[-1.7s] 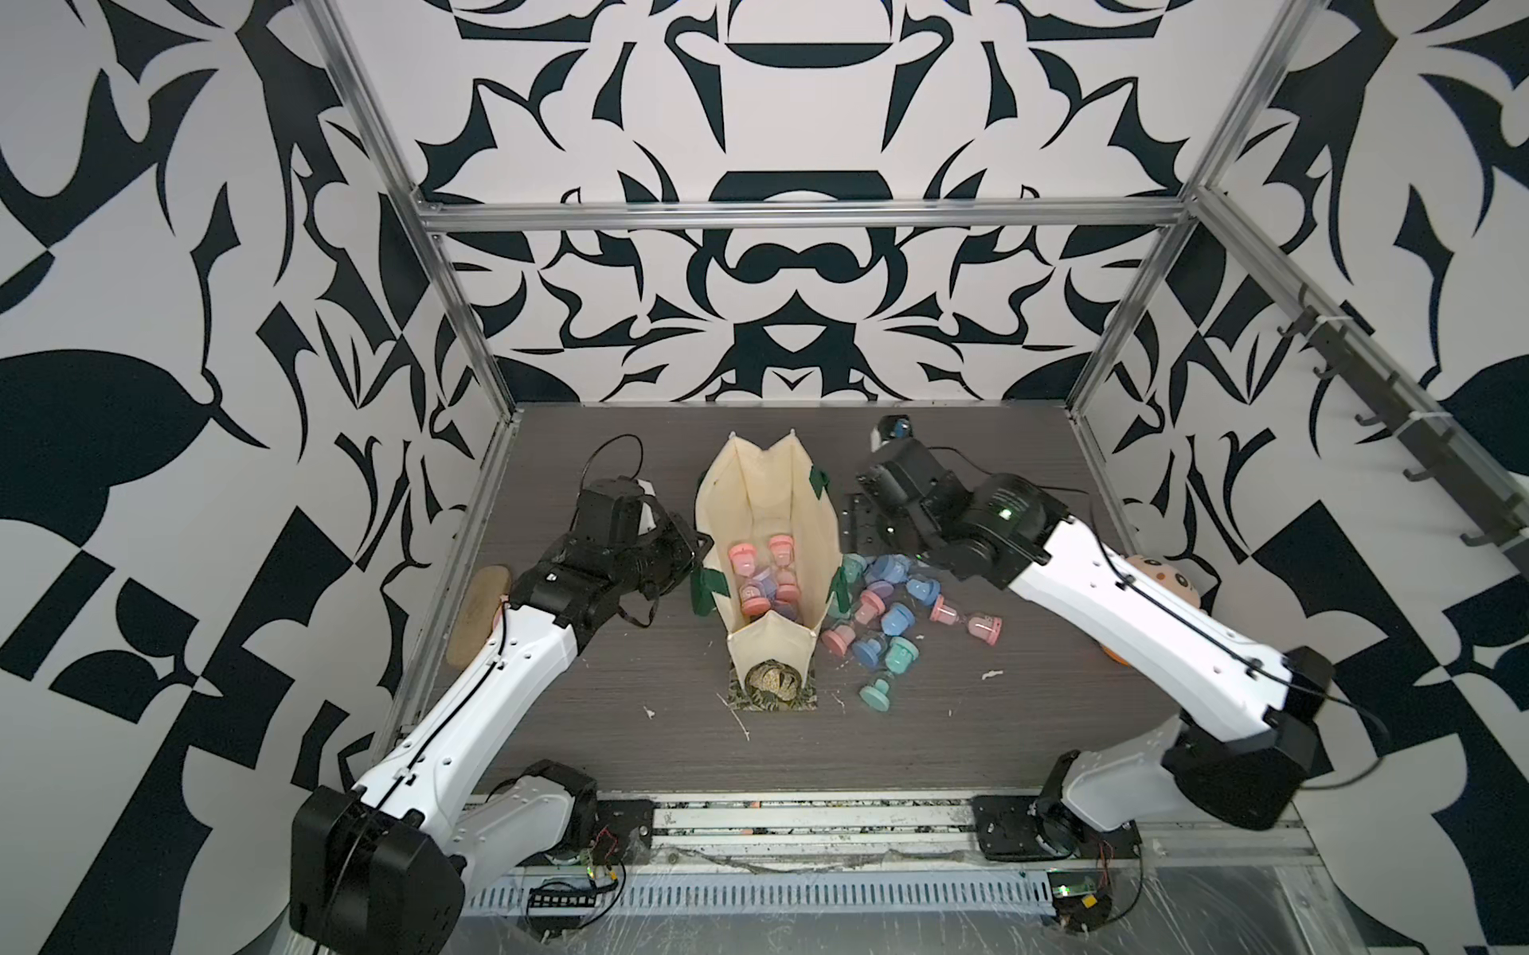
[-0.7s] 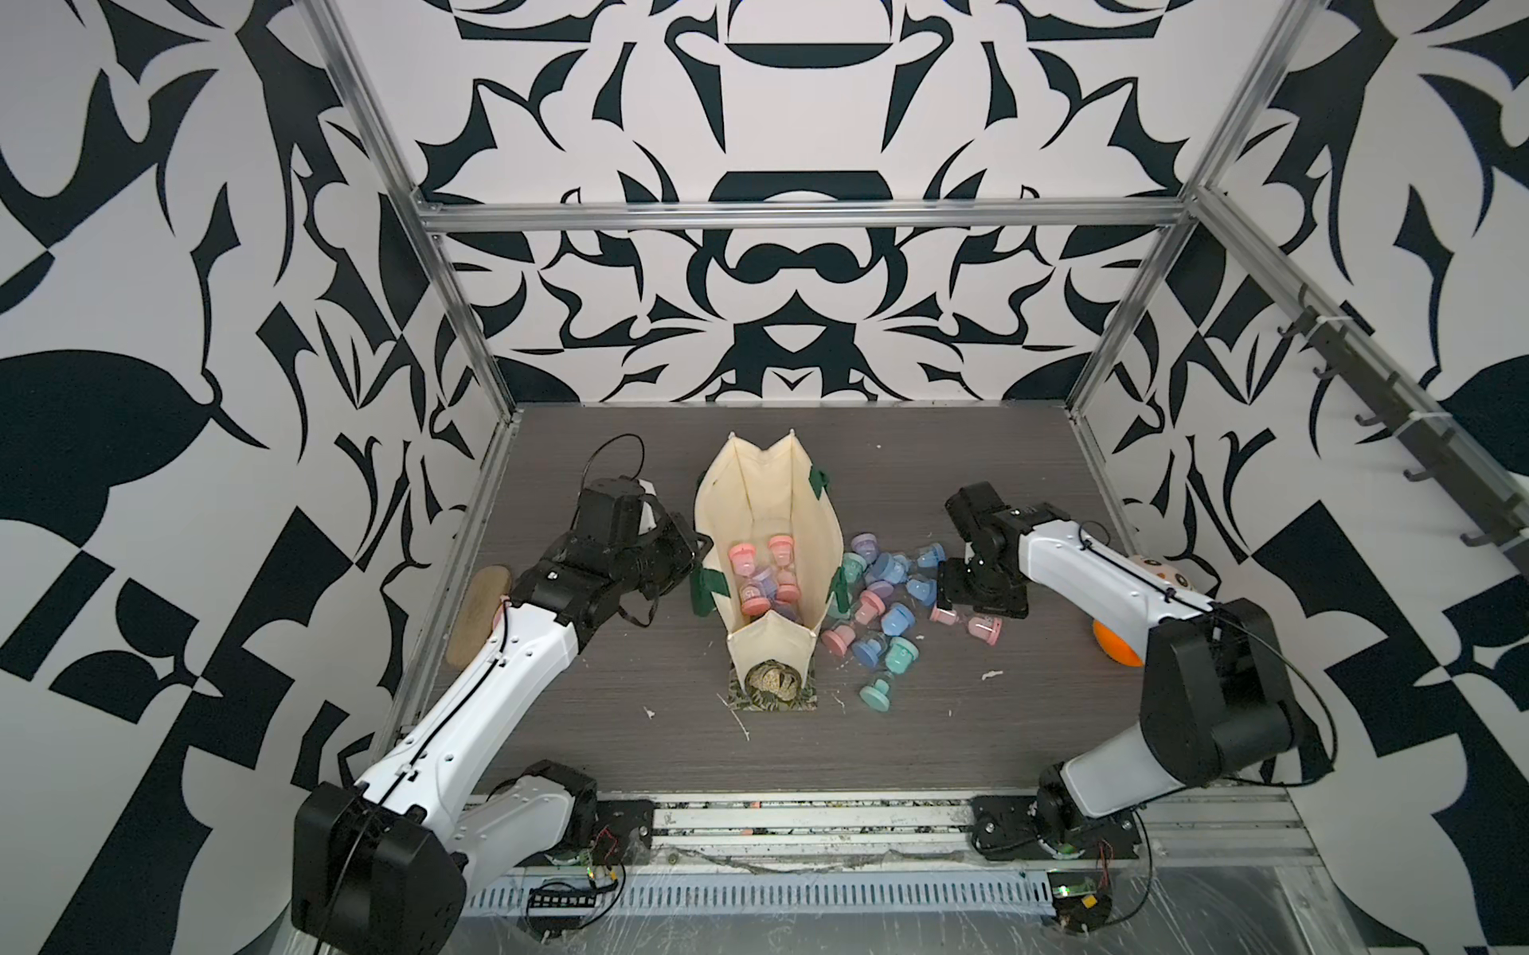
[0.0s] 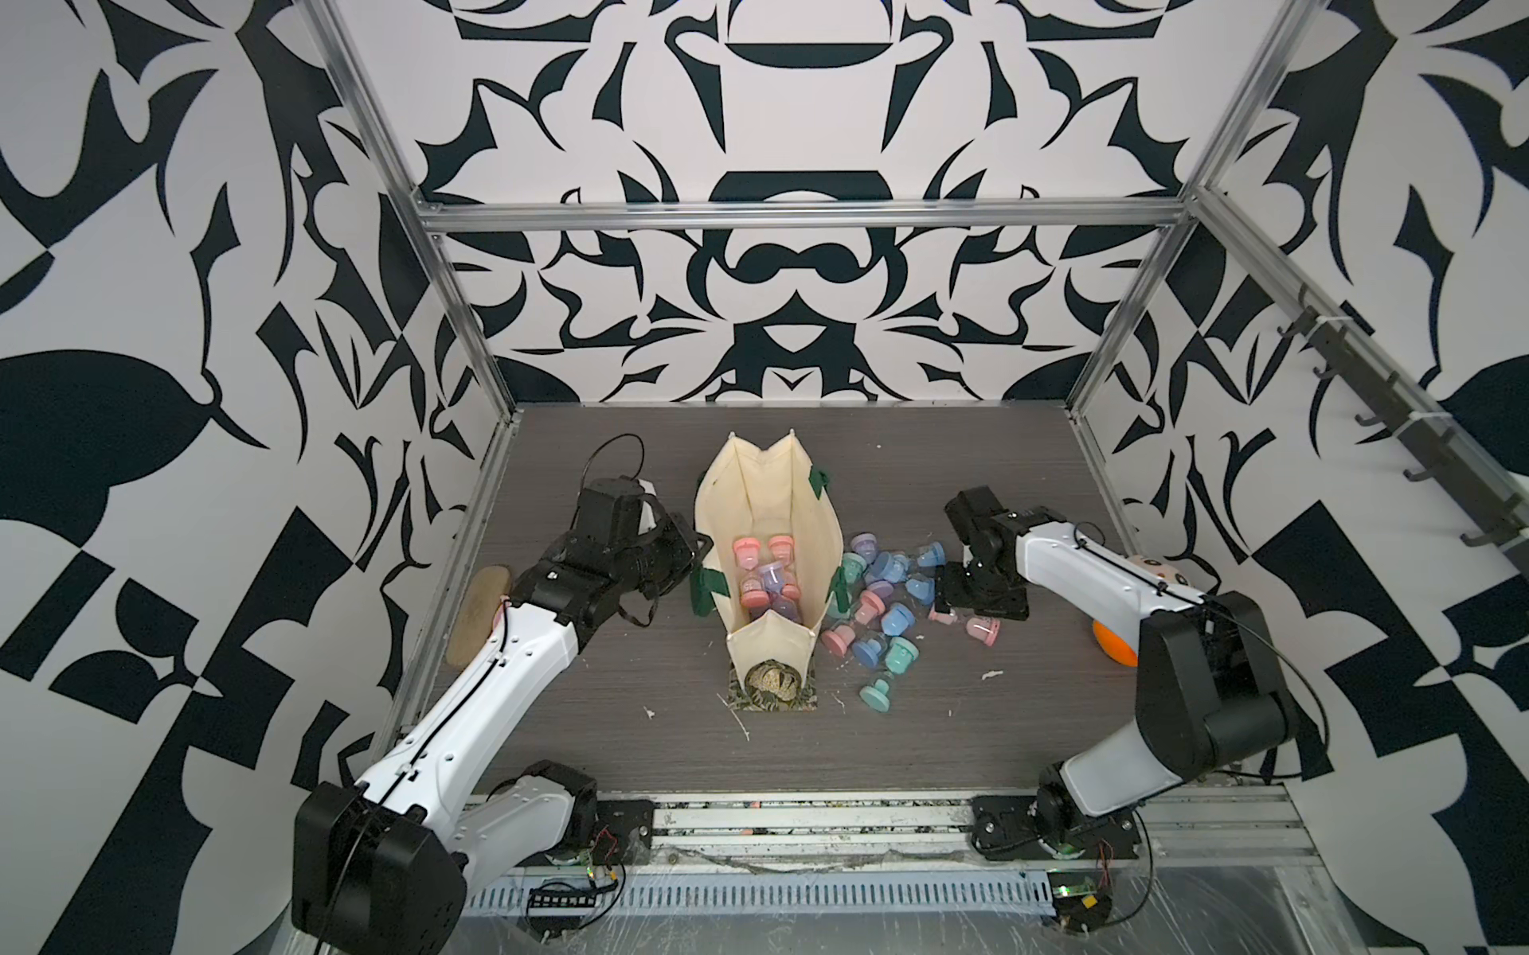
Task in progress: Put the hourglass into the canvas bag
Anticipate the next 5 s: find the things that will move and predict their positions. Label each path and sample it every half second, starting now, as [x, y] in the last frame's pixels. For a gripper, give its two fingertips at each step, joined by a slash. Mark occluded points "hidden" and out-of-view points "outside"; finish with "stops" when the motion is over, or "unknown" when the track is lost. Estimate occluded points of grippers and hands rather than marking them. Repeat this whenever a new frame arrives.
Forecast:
pink hourglass: [963, 623] [960, 627] [956, 632] [952, 627] [925, 582] [870, 499] hidden hidden [779, 583] stops
right gripper: [941, 590]/[941, 614] [941, 607]/[951, 622] [941, 624]/[961, 631] [940, 622]/[960, 628] [913, 580]/[932, 585] [843, 509]/[862, 510] [770, 525]/[791, 529] [754, 544]/[778, 548] [753, 562]/[781, 565] [752, 524]/[771, 551] [833, 504]/[833, 545]

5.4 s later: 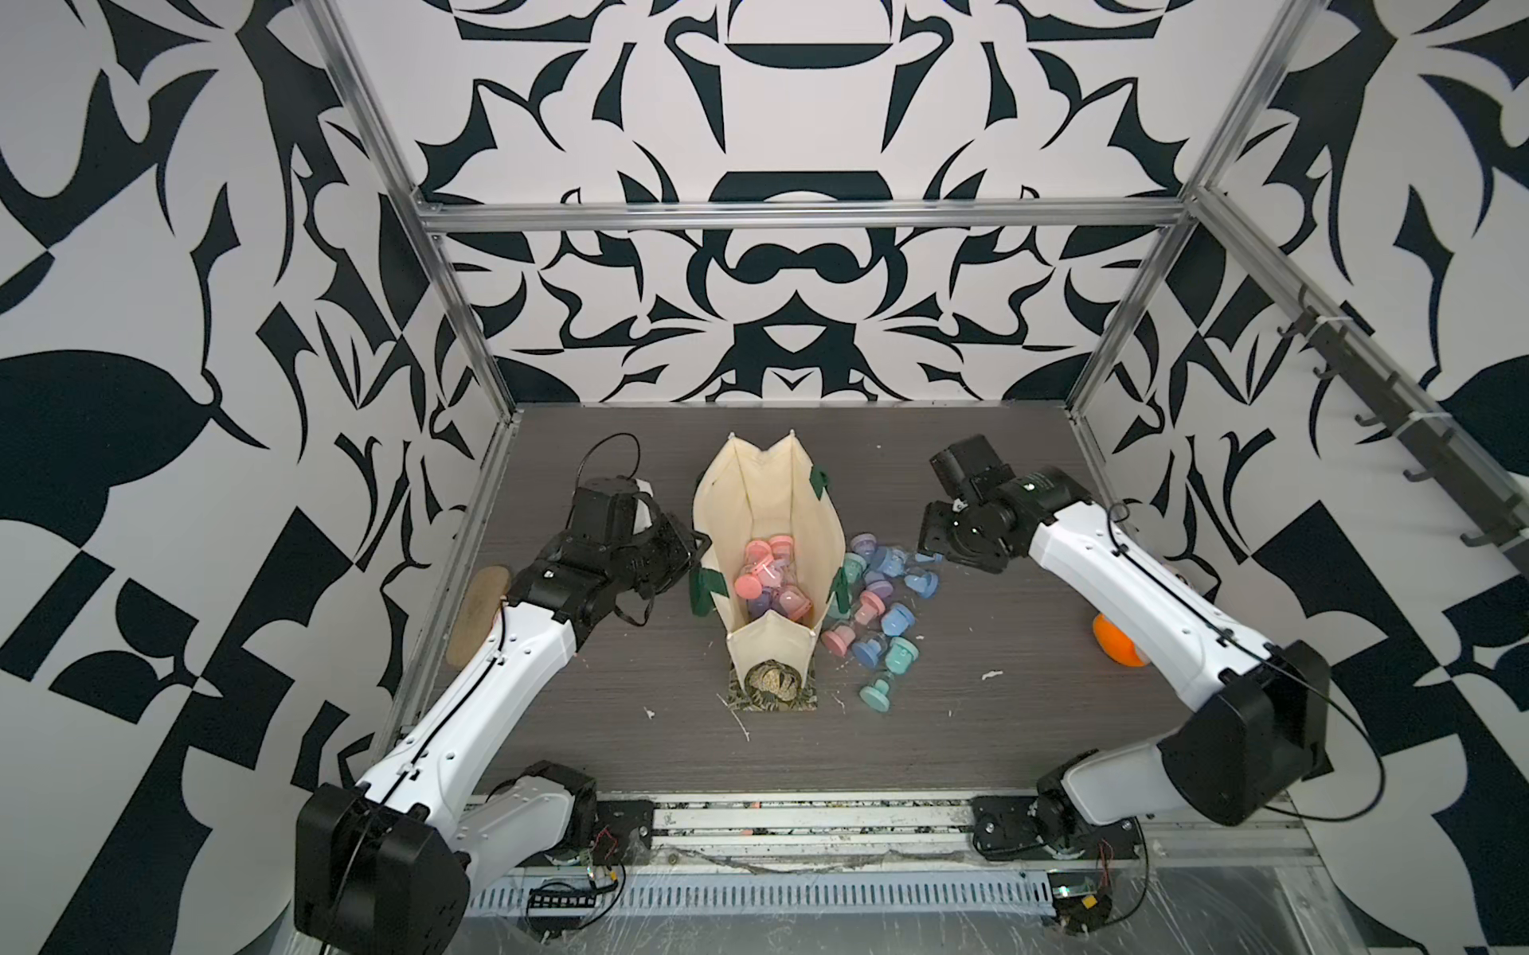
blue hourglass: [910, 556] [910, 556] [910, 556] [906, 540] [910, 531] [911, 526] [918, 531] [927, 542] [944, 518] [843, 480] hidden
right gripper: [927, 513]/[922, 549] [889, 532]/[891, 563] [884, 535]/[896, 559] [893, 542]/[907, 557] [889, 526]/[904, 538] [891, 530]/[910, 524] [901, 532]/[923, 529] [913, 540]/[937, 540] [929, 516]/[951, 518] [831, 487]/[853, 485] [758, 511]/[779, 513]

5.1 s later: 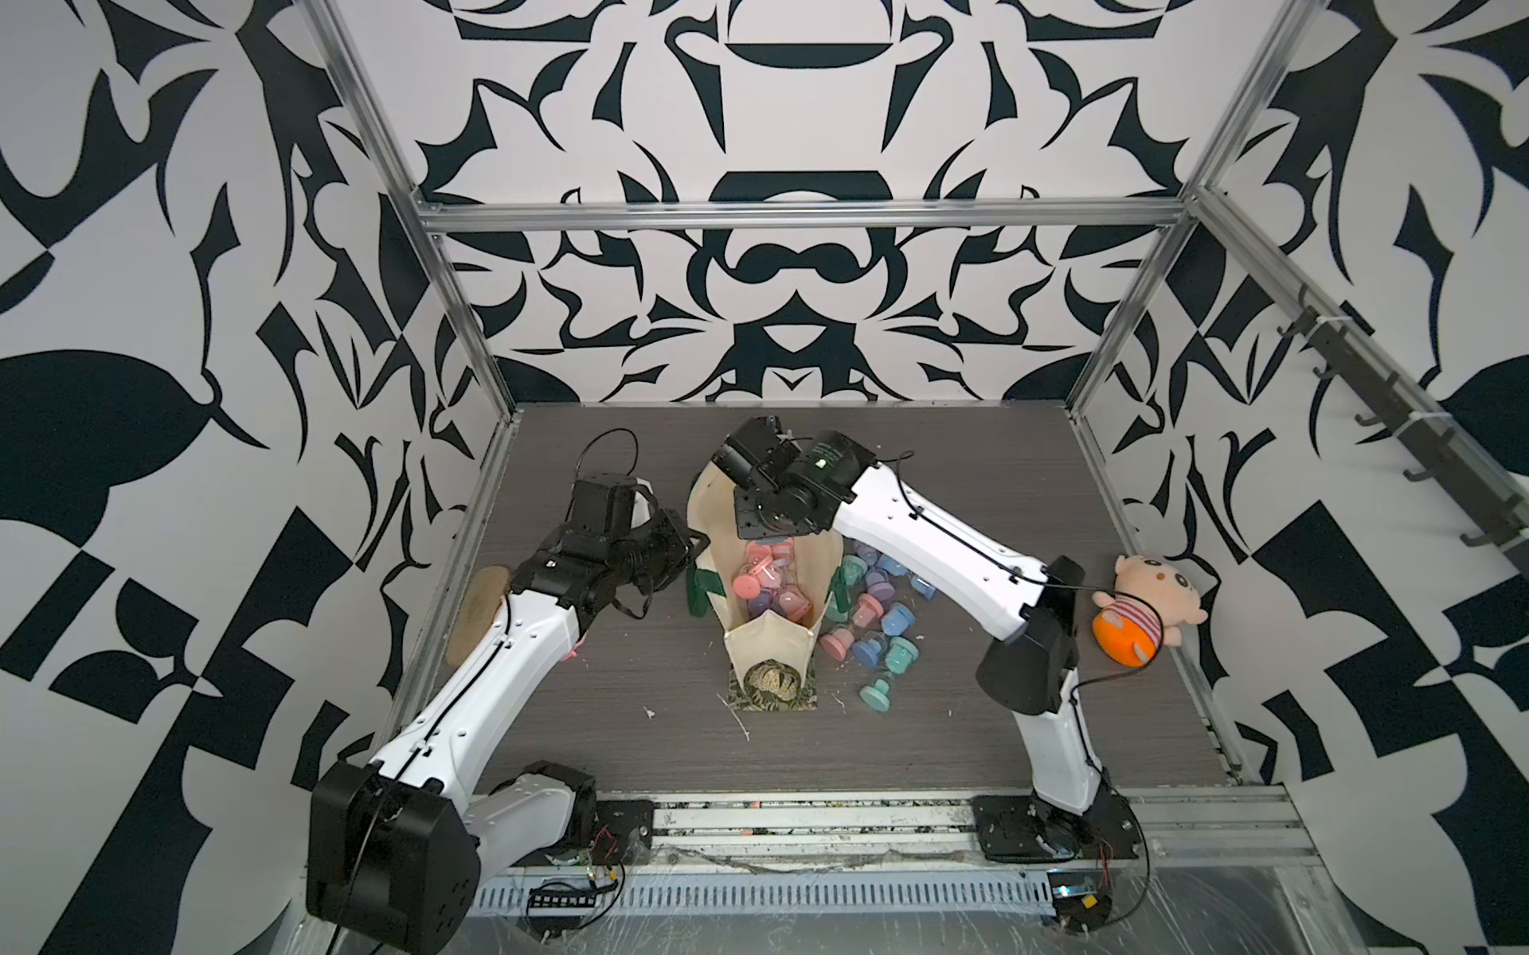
blue hourglass: [908, 573] hidden hidden [908, 573] [908, 573] [908, 573] [915, 573] [925, 580] [931, 587] [937, 577] [911, 534]
right gripper: [743, 516]/[764, 518] [757, 542]/[779, 535] [746, 518]/[776, 536] [799, 492]/[802, 540] [914, 509]/[911, 546] [896, 532]/[901, 563] [903, 571]/[925, 566] [913, 580]/[934, 578] [916, 587]/[940, 585] [923, 578]/[946, 576] [901, 538]/[922, 535]

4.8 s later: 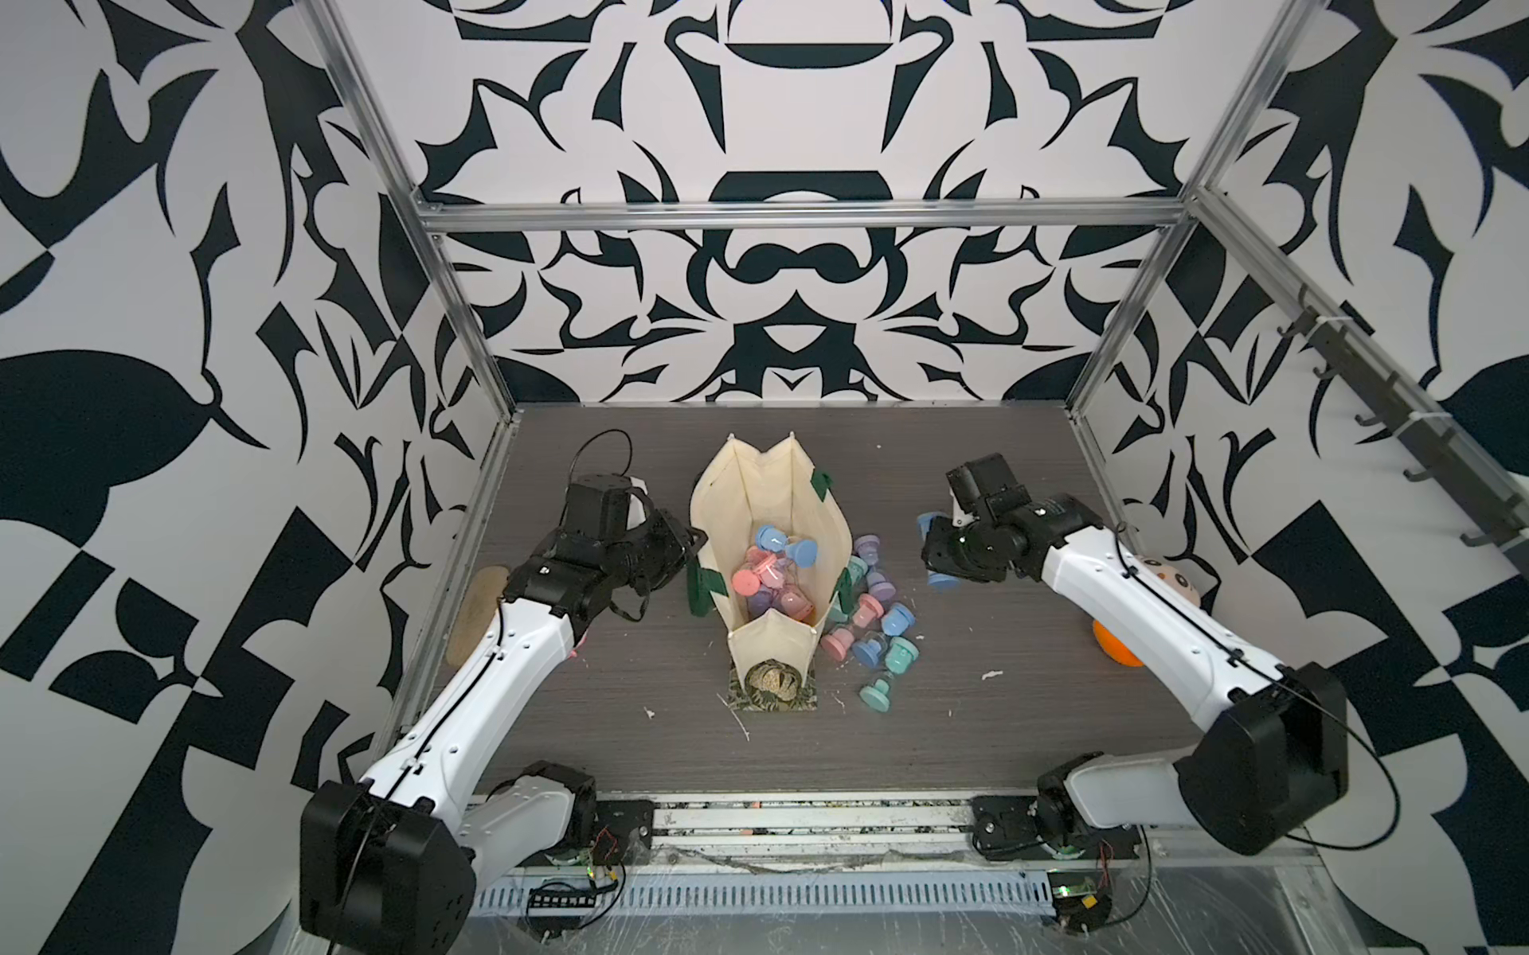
blue hourglass: [937, 552] [868, 518] [789, 529] [755, 548] [750, 565] stops
right gripper: [925, 554]/[946, 552] [859, 525]/[880, 520] [779, 536]/[801, 531] [745, 553]/[767, 548] [740, 566]/[764, 565] [739, 528]/[747, 564] [806, 495]/[806, 546] [885, 501]/[879, 547] [877, 524]/[876, 562] [870, 550]/[881, 570] [867, 572]/[891, 570]

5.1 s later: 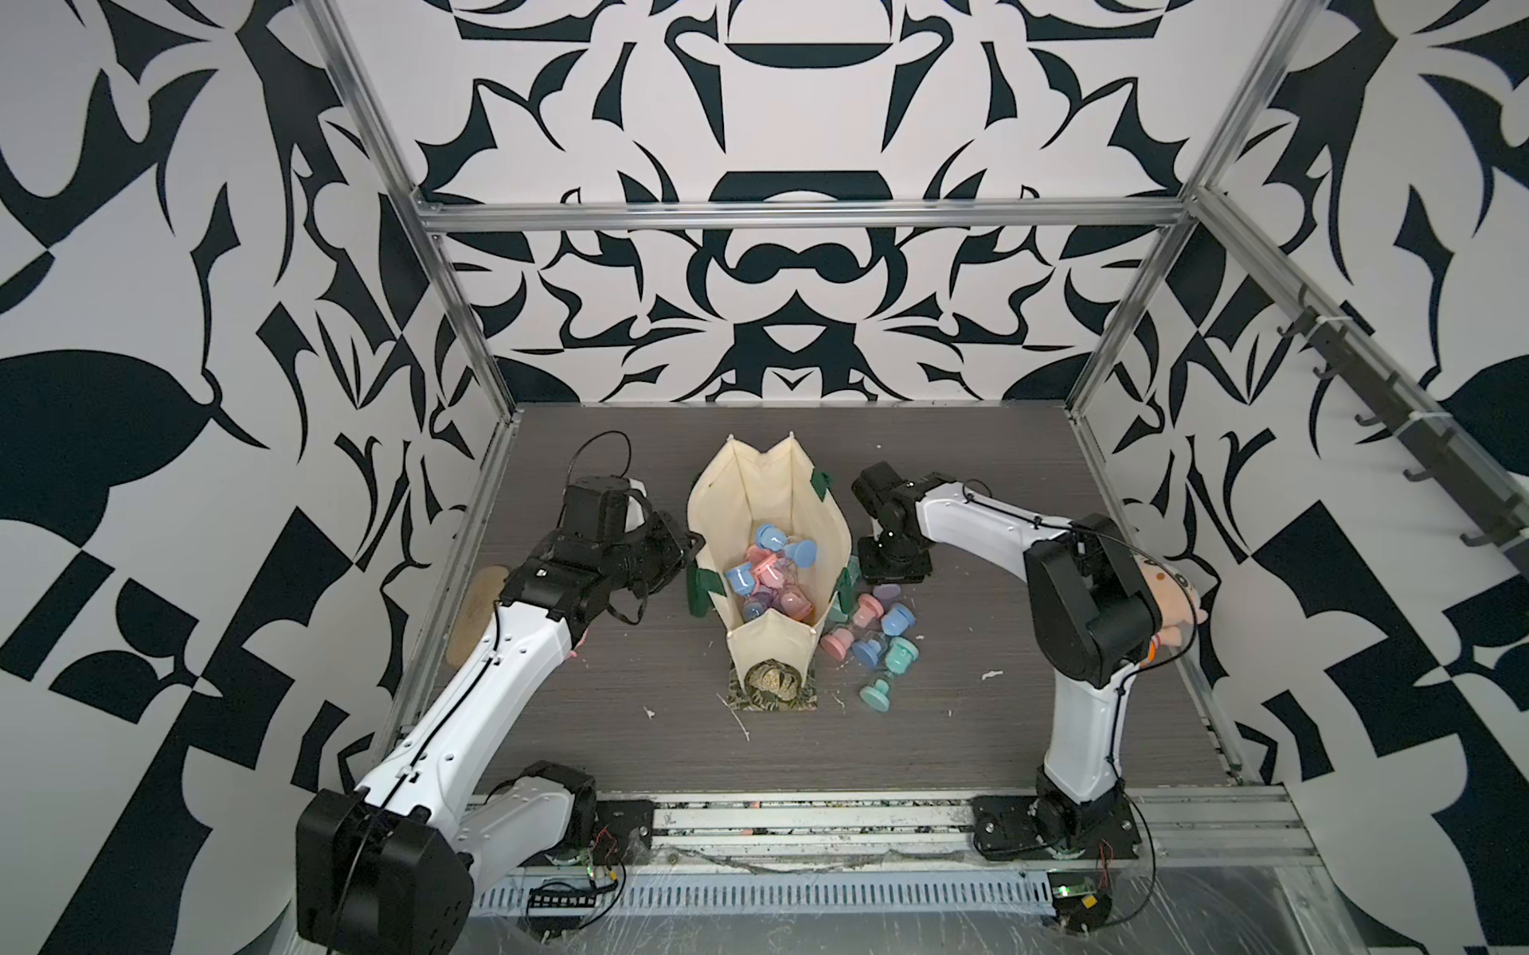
purple hourglass: [882, 573] [884, 573] [910, 535] [906, 527] [851, 525] [810, 525] [791, 540] [779, 549] hidden [798, 568] [798, 567]
right gripper: [867, 573]/[891, 571] [870, 573]/[894, 573] [896, 542]/[917, 540] [890, 539]/[912, 536] [837, 537]/[858, 534] [796, 537]/[817, 532] [777, 547]/[798, 545] [764, 554]/[786, 554] [764, 552]/[786, 554] [760, 535]/[786, 554] [848, 519]/[850, 557]

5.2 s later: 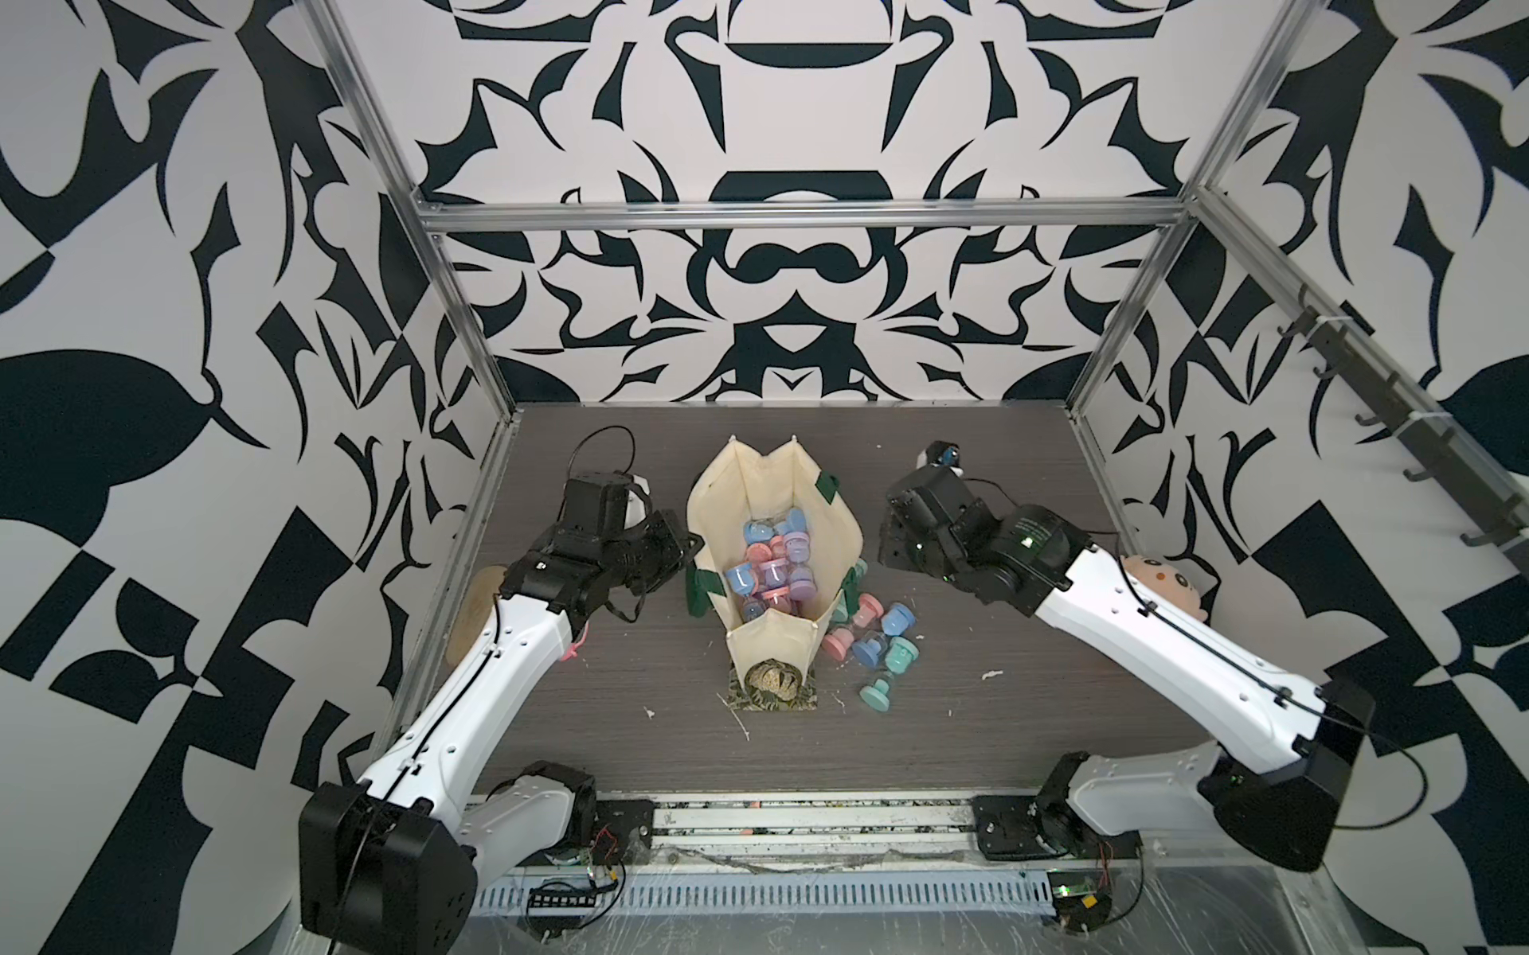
green hourglass: [848, 583] [848, 583] [848, 583] [848, 583] [848, 583] [848, 583] [854, 589] [874, 597] [904, 600] [915, 591] [925, 585]
right gripper: [889, 511]/[879, 559] [918, 576]/[908, 612] [894, 582]/[885, 614] [878, 580]/[872, 608] [865, 571]/[866, 598] [856, 566]/[863, 590] [863, 561]/[873, 581] [882, 557]/[894, 576] [906, 560]/[920, 577] [910, 563]/[928, 573] [913, 566]/[934, 571]

